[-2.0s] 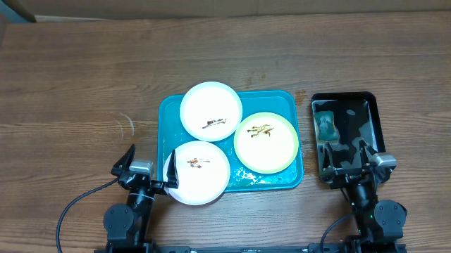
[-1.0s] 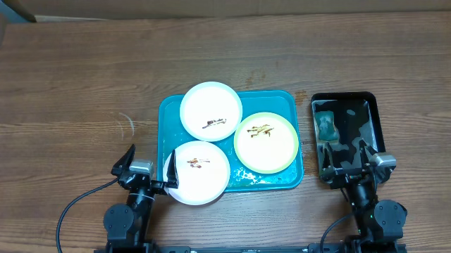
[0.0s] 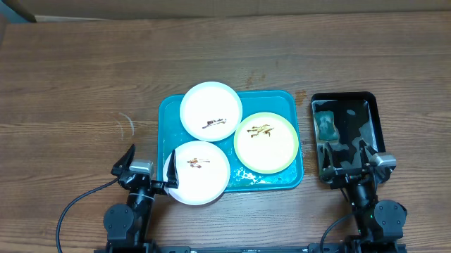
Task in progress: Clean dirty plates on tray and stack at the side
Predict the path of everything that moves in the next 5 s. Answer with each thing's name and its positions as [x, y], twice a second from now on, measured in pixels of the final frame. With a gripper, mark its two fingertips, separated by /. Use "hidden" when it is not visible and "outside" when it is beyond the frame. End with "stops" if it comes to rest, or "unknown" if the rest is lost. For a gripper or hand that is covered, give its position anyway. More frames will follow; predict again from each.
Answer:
robot's left gripper: [135, 146]/[172, 151] [135, 146]/[172, 151] [137, 155]/[173, 158] [138, 156]/[176, 161] [147, 169]/[182, 163] [152, 201]/[181, 181] [160, 204]/[182, 188] [169, 203]/[184, 194] [170, 206]/[185, 197] [171, 202]/[181, 196] [175, 198]/[177, 197]
robot's right gripper: [326, 143]/[360, 141] [326, 143]/[360, 141] [324, 148]/[355, 148] [329, 151]/[361, 155] [325, 137]/[358, 148] stops

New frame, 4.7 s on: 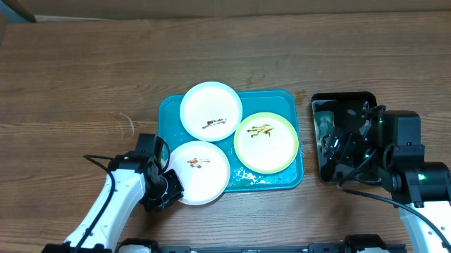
green and yellow sponge: [326, 126] [326, 126] [326, 126] [326, 126] [326, 126] [328, 127] [332, 128] [335, 130] [304, 131] [249, 140] [194, 155]
robot's left gripper: [172, 202]/[180, 197] [176, 196]/[177, 196] [170, 188]/[170, 187] [162, 192]/[164, 190] [162, 192]/[164, 191] [162, 192]/[164, 191] [162, 192]/[164, 191] [163, 191]/[163, 191] stops
robot's right gripper: [322, 139]/[356, 150] [322, 139]/[356, 150] [321, 136]/[354, 145] [320, 119]/[344, 126] [321, 126]/[342, 131] [325, 131]/[333, 133] [330, 137]/[331, 137] [344, 125]/[344, 125] [325, 129]/[326, 129] [239, 147]/[239, 147] [196, 162]/[196, 162]

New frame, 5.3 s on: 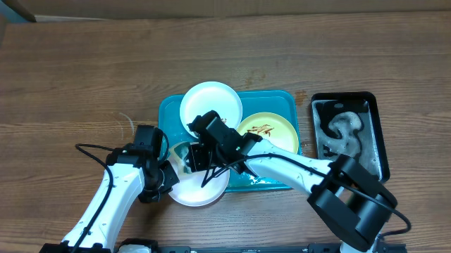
pinkish white plate: [197, 174] [200, 177] [202, 177] [206, 171] [207, 171] [209, 170] [210, 173] [210, 176] [205, 173] [192, 160] [192, 139]
yellow-green plate: [266, 143] [266, 143] [266, 143] [266, 143] [266, 142] [267, 141] [267, 138] [267, 135] stops
green and yellow sponge: [183, 157] [198, 159] [212, 157] [231, 144] [278, 129] [323, 129] [333, 130] [334, 131] [335, 132] stops
robot's left gripper: [166, 189]/[166, 189] [167, 190]/[167, 190] [168, 190]/[168, 190] [167, 190]/[167, 190] [171, 189]/[171, 189] [170, 193]/[185, 184] [176, 193]/[190, 185] [189, 190]/[189, 190] [168, 170]/[168, 170] [155, 166]/[155, 166] [160, 147]/[160, 147]
robot's right gripper: [187, 161]/[188, 161] [201, 169]/[202, 169] [220, 167]/[221, 167] [231, 144]/[232, 144] [288, 135]/[288, 135] [340, 130]/[340, 130] [340, 132]/[340, 132] [340, 133]/[341, 133] [342, 134]/[342, 134] [346, 134]/[346, 134] [346, 134]/[346, 134]

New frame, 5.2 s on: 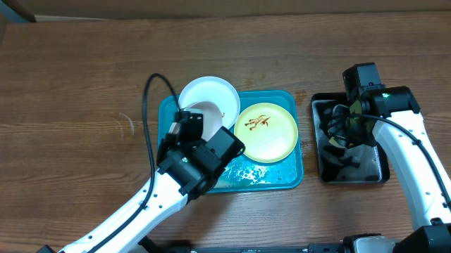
pinkish white plate: [195, 129] [195, 122] [193, 125] [170, 127] [126, 127] [108, 133] [112, 136] stops
yellow-green plate: [266, 133] [266, 133] [266, 133] [266, 133] [266, 133] [266, 133] [266, 133] [266, 133] [266, 133] [267, 137] [267, 144]
robot's left gripper: [168, 136]/[168, 136] [170, 123]/[170, 123] [172, 125]/[172, 125] [145, 141]/[145, 141] [87, 149]/[87, 149] [89, 155]/[89, 155] [95, 140]/[104, 128] [166, 79]/[194, 86] [178, 76]/[205, 84] [186, 83]/[202, 87] [190, 97]/[192, 97]

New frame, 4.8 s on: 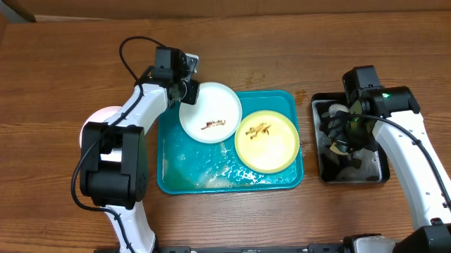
bluish white plate: [210, 112] [213, 112] [199, 130] [192, 153] [191, 157] [190, 159] [190, 157] [194, 142] [196, 134] [201, 139] [203, 142]
green and yellow sponge: [340, 140] [340, 140] [330, 129] [247, 124] [207, 154] [192, 169] [196, 166] [198, 150] [200, 145] [204, 149] [206, 150]
robot's left gripper: [191, 89]/[196, 90] [185, 106]/[186, 106] [168, 129]/[168, 129] [160, 161]/[161, 161] [160, 167]/[160, 167] [160, 167]/[160, 167] [160, 168]/[160, 168] [158, 170]/[158, 170] [158, 170]/[160, 170] [163, 164]/[180, 160] [170, 155]/[180, 152]
robot's right gripper: [347, 141]/[347, 141] [347, 141]/[347, 141] [334, 133]/[334, 133] [249, 131]/[249, 131] [202, 166]/[203, 166] [195, 172]/[195, 172] [199, 173]/[199, 173] [202, 155]/[202, 155] [206, 149]/[206, 149] [213, 155]/[213, 155] [216, 158]/[216, 157]

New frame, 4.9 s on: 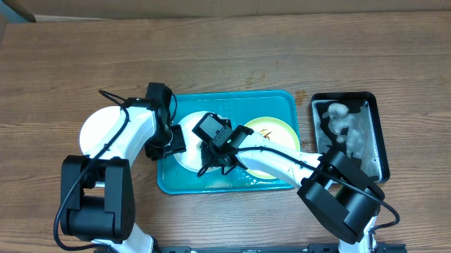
bluish white plate: [203, 142] [204, 142] [203, 144] [204, 149] [204, 155] [206, 159] [209, 151] [209, 151] [198, 146] [172, 119] [177, 133]
green and yellow sponge: [206, 150] [206, 150] [211, 149] [219, 141] [221, 154] [214, 173] [224, 146] [225, 138] [266, 102] [322, 117] [319, 124]
robot's left gripper: [167, 156]/[181, 152] [175, 154]/[175, 153] [174, 160]/[174, 159] [175, 163]/[175, 163] [176, 164]/[176, 164] [178, 165]/[178, 165] [181, 165]/[181, 165] [181, 165]/[182, 165] [166, 154]/[166, 154] [139, 124]/[139, 124] [148, 131]/[148, 131]
robot's right gripper: [216, 158]/[216, 158] [214, 156]/[214, 156] [215, 150]/[215, 150] [224, 136]/[225, 136] [223, 162]/[224, 162] [215, 178]/[215, 178] [229, 145]/[230, 145] [231, 138]/[231, 137] [276, 110]/[276, 110] [328, 123]/[328, 123] [323, 131]/[323, 131]

